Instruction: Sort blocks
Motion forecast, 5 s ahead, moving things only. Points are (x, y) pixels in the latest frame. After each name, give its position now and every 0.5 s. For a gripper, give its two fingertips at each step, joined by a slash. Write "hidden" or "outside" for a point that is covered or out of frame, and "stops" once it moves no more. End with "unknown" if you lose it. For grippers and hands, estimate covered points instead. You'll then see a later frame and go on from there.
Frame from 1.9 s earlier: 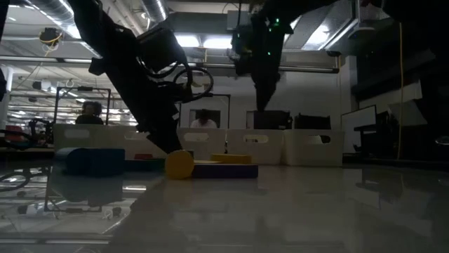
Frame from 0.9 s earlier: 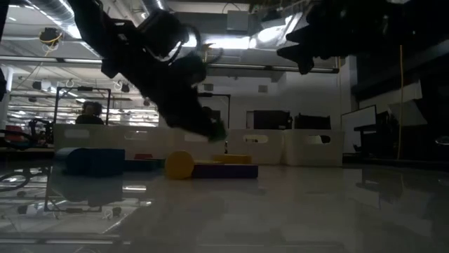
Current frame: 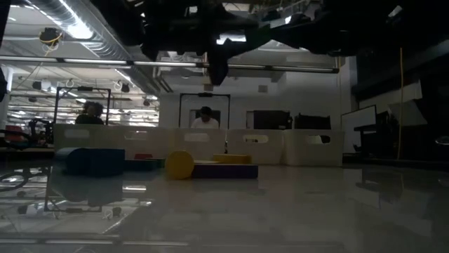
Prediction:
green block: (258, 36) (259, 30) (258, 32) (257, 35) (264, 42) (282, 58) (301, 114) hidden hidden hidden hidden
robot's left gripper: (258, 40)/(257, 26) (260, 34)/(258, 19) (259, 36)/(258, 21) (259, 41)/(257, 23) (258, 51)/(257, 26) (246, 80)/(247, 58) (226, 105)/(222, 87) (162, 135)/(141, 117) (142, 150)/(110, 151) (122, 142)/(98, 138) (125, 142)/(119, 134)
robot's right gripper: (274, 34)/(264, 33) (278, 19)/(266, 19) (250, 31)/(237, 33) (248, 38)/(239, 39) (246, 46)/(239, 46) (272, 64)/(269, 61) (292, 106)/(292, 100) (296, 134)/(295, 129) (296, 136)/(295, 130) stops

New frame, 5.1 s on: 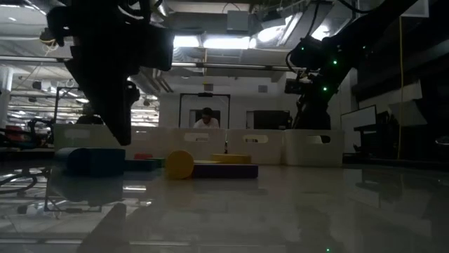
blue cube: (107, 162) (107, 162) (107, 162) (106, 162) (118, 140) (136, 108) hidden hidden hidden hidden hidden
robot's left gripper: (127, 143)/(122, 135) (118, 143)/(116, 137) (119, 145)/(119, 139) (110, 166)/(108, 165) (113, 160)/(112, 159) (140, 99)/(141, 97) (115, 86)/(118, 88) (104, 97)/(109, 102) (109, 113)/(117, 112) (135, 110)/(135, 102) (141, 125)/(134, 120)
robot's right gripper: (293, 136)/(292, 132) (293, 136)/(292, 132) (293, 136)/(292, 132) (293, 136)/(292, 132) (293, 136)/(292, 132) (280, 115)/(281, 113) (266, 92)/(265, 95) (248, 87)/(247, 92) (238, 97)/(237, 102) stops

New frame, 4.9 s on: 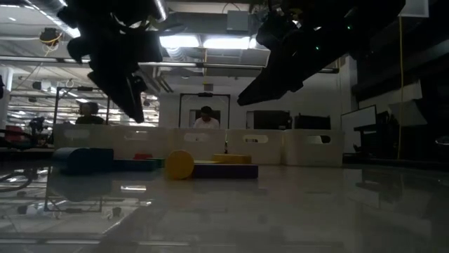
blue rectangular block: (133, 165) (133, 165) (132, 165) (132, 160) (146, 145) (173, 117) (183, 102) (193, 88) (198, 78) (195, 75) (193, 72)
blue cylinder: (72, 161) (72, 161) (72, 161) (43, 160) (1, 160) hidden hidden hidden hidden hidden hidden
blue wedge block: (93, 160) (93, 160) (93, 160) (86, 160) (77, 160) stops
robot's left gripper: (140, 122)/(134, 117) (147, 128)/(141, 124) (145, 147)/(138, 146) (141, 169)/(134, 172) (150, 161)/(148, 161) (185, 112)/(184, 111) (204, 93)/(204, 91) (215, 81)/(215, 79) (209, 89)/(209, 84) (200, 94)/(198, 89) (192, 73)/(192, 71)
robot's right gripper: (239, 99)/(238, 103) (239, 99)/(237, 103) (237, 97)/(236, 101) (237, 97)/(236, 101) (235, 93)/(234, 98) (215, 82)/(216, 89) (209, 67)/(210, 76) (209, 68)/(210, 76) (209, 68)/(209, 71) (203, 59)/(203, 62) (202, 58)/(203, 61)

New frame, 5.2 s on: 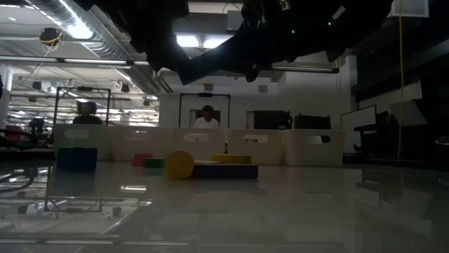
blue rectangular block: (192, 71) (137, 81) (105, 86) hidden hidden hidden hidden hidden hidden hidden hidden
robot's left gripper: (192, 74)/(191, 72) (155, 84)/(155, 83) (91, 86)/(94, 87) (83, 90)/(90, 94) (48, 77)/(64, 67) outside outside outside outside outside outside
robot's right gripper: (202, 58)/(202, 61) (203, 54)/(203, 62) (203, 53)/(203, 64) (204, 58)/(204, 69) (206, 63)/(206, 73) (207, 65)/(206, 75) (207, 66)/(206, 76) (207, 67)/(207, 77) stops

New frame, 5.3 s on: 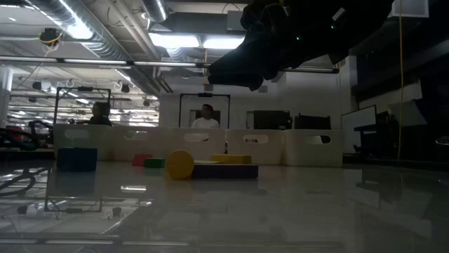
blue cylinder: hidden hidden hidden hidden hidden hidden hidden hidden hidden (23, 148) (76, 125)
robot's left gripper: outside outside outside outside outside outside outside outside outside outside (33, 156)/(26, 159)

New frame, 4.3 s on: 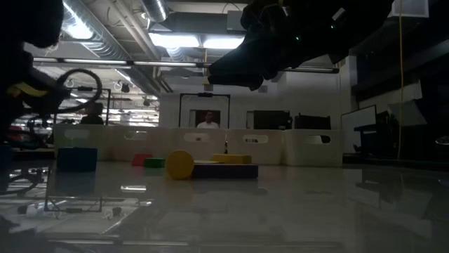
blue cylinder: (1, 157) (54, 134) (107, 111) hidden hidden hidden hidden hidden hidden hidden hidden
blue wedge block: (77, 160) (81, 160) (85, 160) stops
yellow rectangular block: (232, 160) (232, 160) (232, 160) (232, 160) (232, 160) (232, 160) (232, 160) (232, 160) (232, 160) (229, 160) (225, 129)
robot's left gripper: outside outside (94, 128)/(92, 129) (133, 94)/(137, 98) (112, 101)/(119, 107) (121, 107)/(134, 110) (172, 97)/(180, 96) (180, 89)/(187, 87) (181, 82)/(187, 79) (165, 80)/(167, 76) (106, 92)/(112, 89)
robot's right gripper: (208, 71)/(208, 80) (208, 71)/(208, 80) (212, 81)/(212, 89) (221, 104)/(223, 109) (221, 104)/(223, 109) (220, 104)/(223, 110) (241, 126)/(245, 136) (243, 128)/(249, 135) (234, 149)/(241, 153) (235, 163)/(241, 164) (230, 134)/(232, 134)

